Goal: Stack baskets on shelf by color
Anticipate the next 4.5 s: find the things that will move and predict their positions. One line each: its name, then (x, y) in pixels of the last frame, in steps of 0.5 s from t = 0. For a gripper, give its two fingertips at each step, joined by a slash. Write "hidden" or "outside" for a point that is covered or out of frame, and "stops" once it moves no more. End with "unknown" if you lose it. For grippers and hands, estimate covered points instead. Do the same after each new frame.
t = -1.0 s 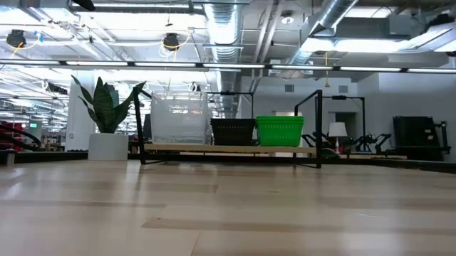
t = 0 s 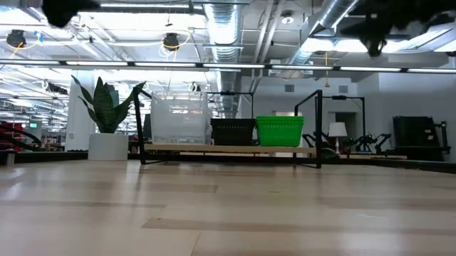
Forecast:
robot's left gripper: (101, 2)/outside (95, 54)/(81, 23) (94, 72)/(76, 43) stops
robot's right gripper: (347, 7)/(339, 27) (350, 34)/(338, 54) (344, 60)/(336, 75) (344, 65)/(337, 81) stops

